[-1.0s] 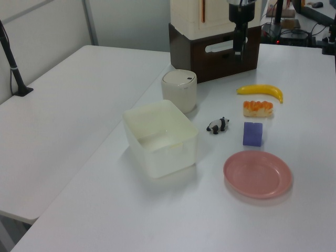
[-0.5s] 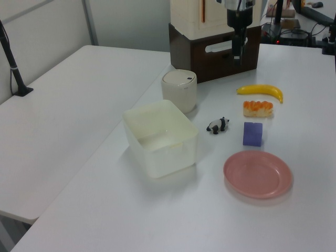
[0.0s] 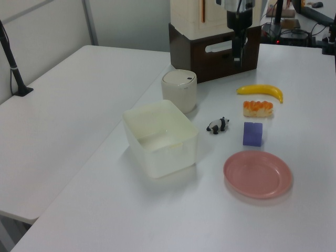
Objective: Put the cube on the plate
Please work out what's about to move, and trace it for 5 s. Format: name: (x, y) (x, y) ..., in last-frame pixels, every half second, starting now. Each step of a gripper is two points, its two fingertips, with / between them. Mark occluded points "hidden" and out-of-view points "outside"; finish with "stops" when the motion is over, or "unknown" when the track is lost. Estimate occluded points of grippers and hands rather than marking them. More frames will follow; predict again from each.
purple cube: (253, 134) (253, 134) (253, 134) (253, 134) (253, 134) (252, 134) (254, 134) (258, 145) (258, 163) (251, 173) (250, 174)
gripper: (241, 54)/(237, 66) (244, 77)/(242, 90) (247, 97)/(246, 110) (248, 111)/(248, 125) (251, 119)/(252, 133) (251, 126)/(251, 135) (251, 125)/(252, 133) (253, 135)/(257, 145) (253, 153)/(257, 165) (246, 142)/(252, 161) (232, 95)/(229, 110)

